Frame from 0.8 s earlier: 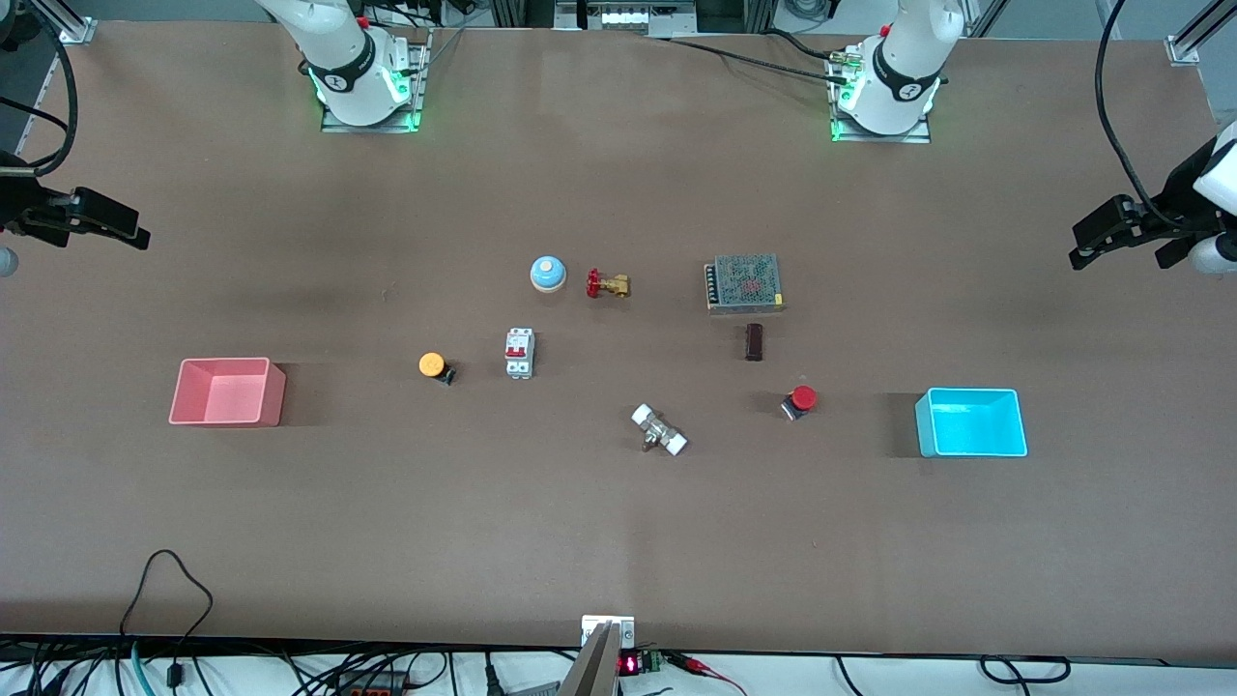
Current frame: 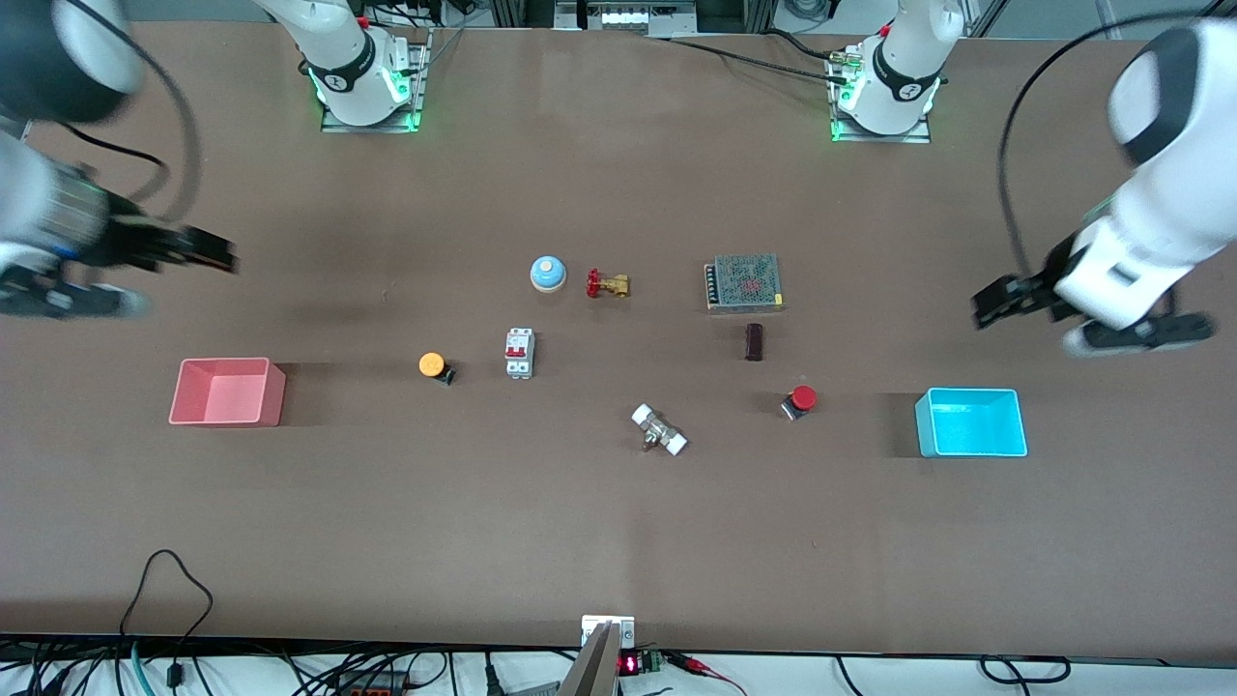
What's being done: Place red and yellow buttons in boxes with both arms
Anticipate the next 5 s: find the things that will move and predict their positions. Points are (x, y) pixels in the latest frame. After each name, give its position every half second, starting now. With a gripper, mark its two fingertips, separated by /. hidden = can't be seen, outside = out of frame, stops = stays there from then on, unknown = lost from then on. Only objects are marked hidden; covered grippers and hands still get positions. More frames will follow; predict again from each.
yellow push button: (437, 367) (437, 367) (437, 367) (437, 367) (437, 367) (437, 367) (430, 369) (351, 379) (241, 388) (216, 394) (219, 396)
red push button: (798, 402) (798, 402) (798, 402) (798, 402) (798, 402) (808, 408) (906, 418) (974, 418) (974, 418) (966, 421) (964, 422)
robot's left gripper: (979, 323)/(1047, 316) (890, 380)/(948, 366) (798, 408)/(847, 390) (785, 406)/(829, 390) (790, 402)/(816, 392) (802, 407)/(823, 399) (903, 414)/(927, 408) (981, 416)/(1006, 413) (972, 414)/(996, 412) (961, 422)/(984, 420) (956, 427)/(999, 422)
robot's right gripper: (160, 265)/(229, 266) (325, 340)/(386, 340) (381, 360)/(436, 365) (393, 366)/(446, 375) (408, 365)/(459, 375) (418, 362)/(460, 371) (424, 370)/(445, 375) (369, 372)/(391, 377) (224, 389)/(246, 390) (205, 392)/(227, 391) (207, 402)/(228, 401)

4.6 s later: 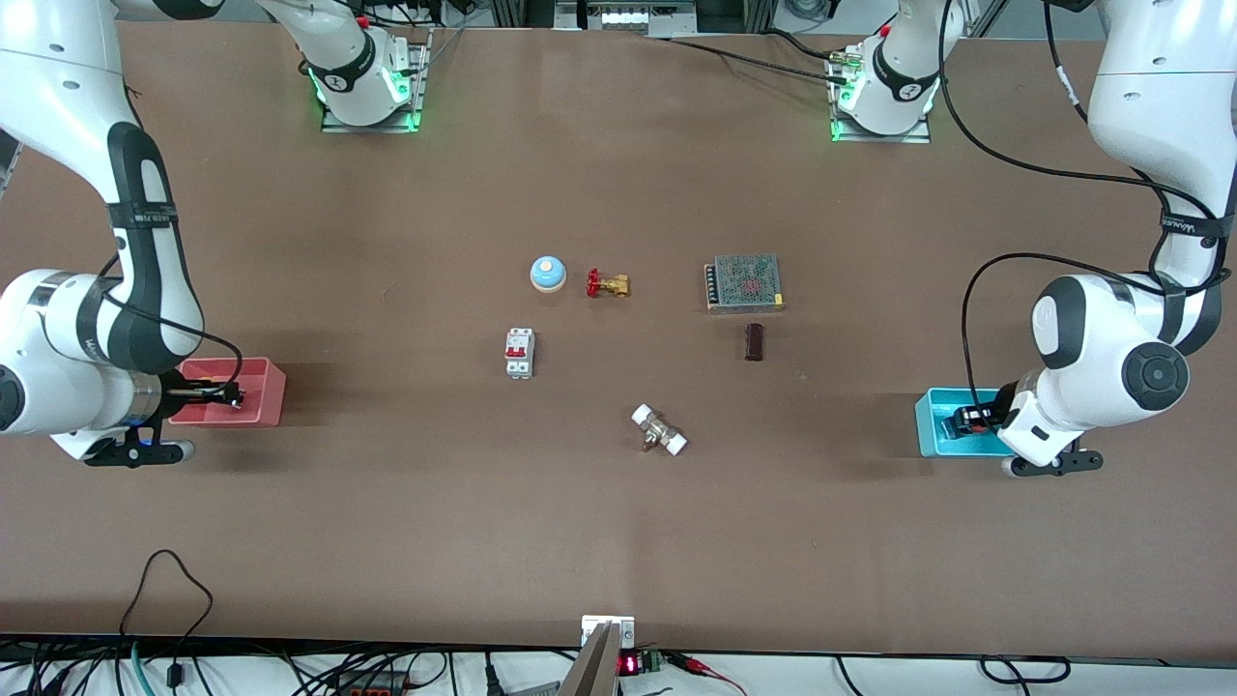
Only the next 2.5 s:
robot's left gripper: (960, 422)/(984, 420) (957, 430)/(1006, 424) (1006, 419)/(1068, 412) (1056, 344)/(1130, 338) (1077, 279)/(1158, 274) (1089, 258)/(1172, 253)
robot's right gripper: (206, 392)/(228, 392) (209, 402)/(230, 401) (212, 399)/(234, 398) (203, 400)/(244, 398) (176, 390)/(231, 389) (102, 349)/(168, 344)

